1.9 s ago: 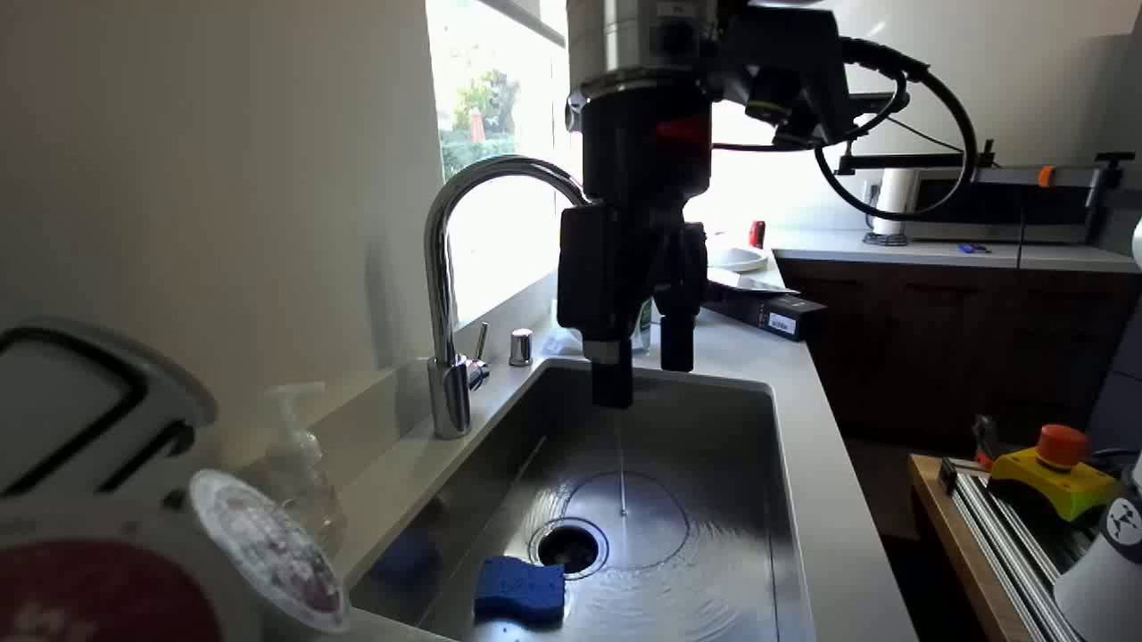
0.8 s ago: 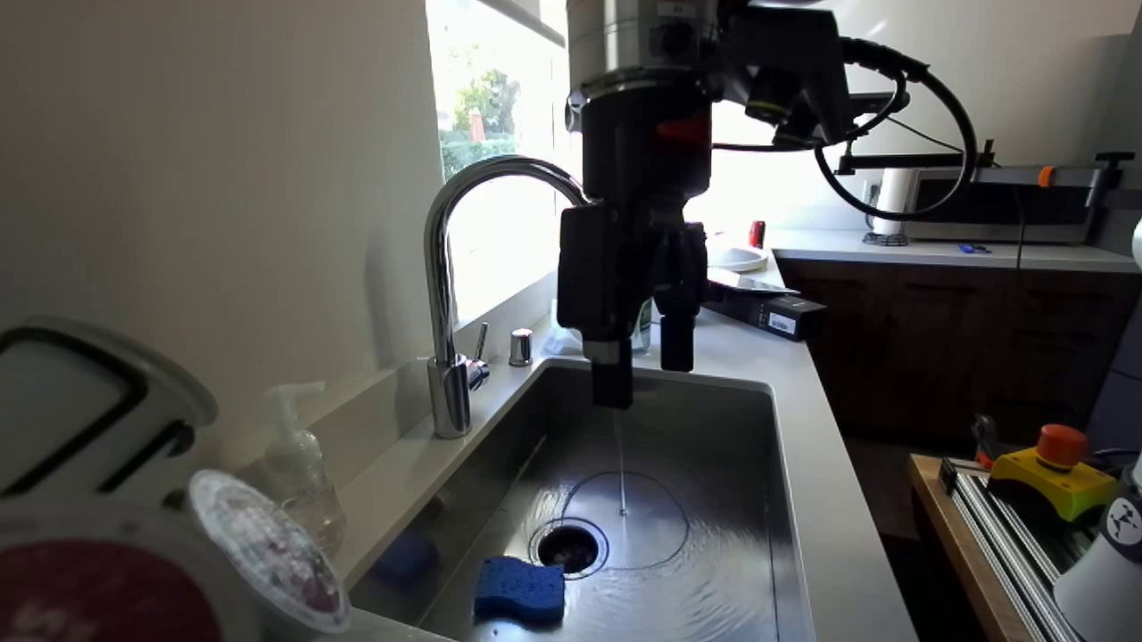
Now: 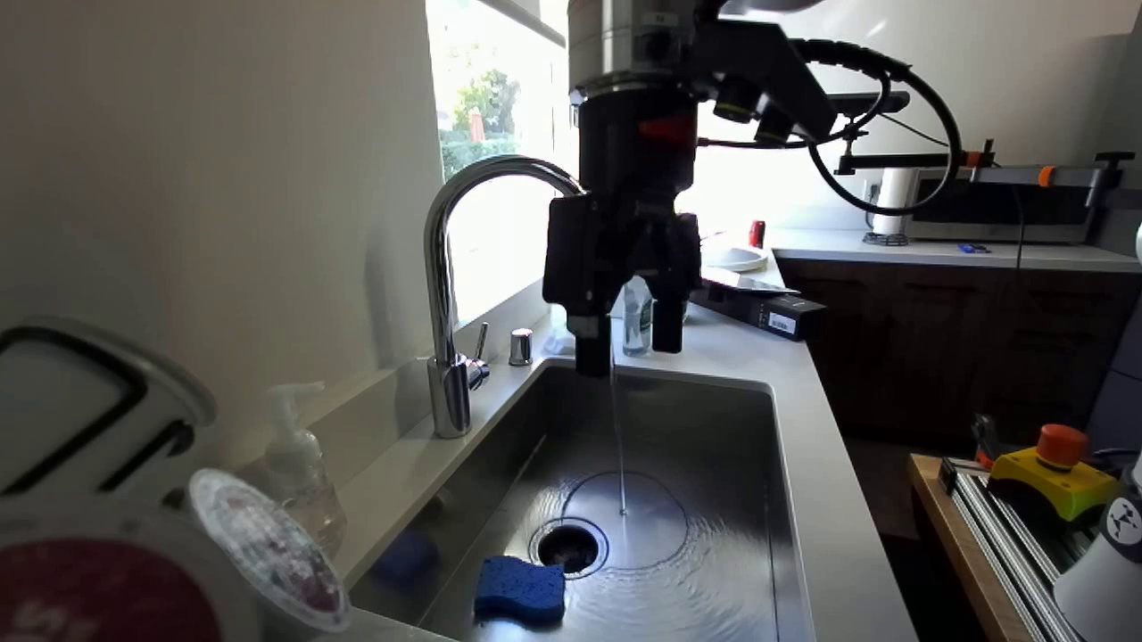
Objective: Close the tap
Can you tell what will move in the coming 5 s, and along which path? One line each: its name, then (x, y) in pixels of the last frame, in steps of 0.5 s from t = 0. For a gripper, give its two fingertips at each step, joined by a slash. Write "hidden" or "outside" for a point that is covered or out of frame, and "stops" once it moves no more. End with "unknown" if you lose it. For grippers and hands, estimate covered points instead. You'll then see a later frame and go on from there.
gripper: (664, 353)/(600, 378) (629, 275)/(557, 269) (648, 200)/(581, 182) (649, 135)/(592, 116) (638, 110)/(585, 90) (634, 127)/(579, 109) (612, 160)/(557, 149) (570, 162)/(525, 153) (555, 176)/(524, 178) (552, 179)/(522, 182) (547, 200)/(524, 205)

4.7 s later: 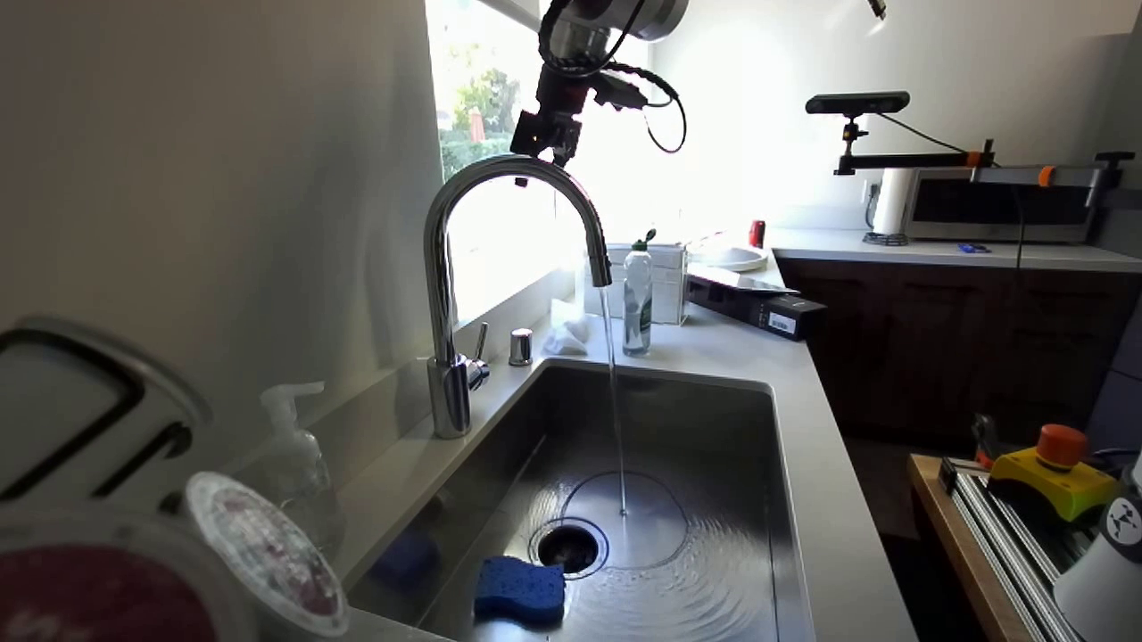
gripper: (552, 184)/(524, 188) (543, 212)/(524, 219) (518, 243)/(506, 247) (504, 258)/(493, 260) (500, 264)/(490, 265) (508, 276)/(495, 276) (526, 286)/(510, 289) (522, 303)/(505, 306) (511, 310)/(494, 312) (504, 316)/(488, 318) (494, 326)/(488, 327)

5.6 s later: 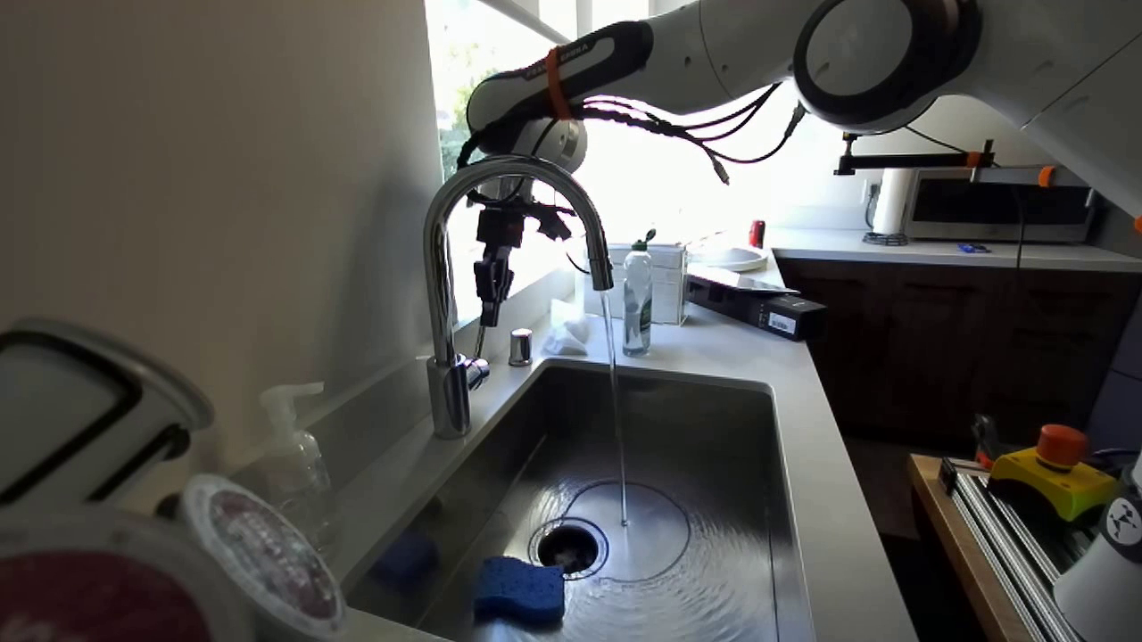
gripper: (492, 326)/(490, 326) (491, 325)/(489, 326) (492, 323)/(491, 323) (505, 326)/(504, 327) (522, 326)/(521, 327) (525, 316)/(523, 320) (519, 304)/(515, 315) (522, 278)/(515, 289) (539, 229)/(530, 238) (558, 185)/(550, 190) (589, 157)/(586, 161)

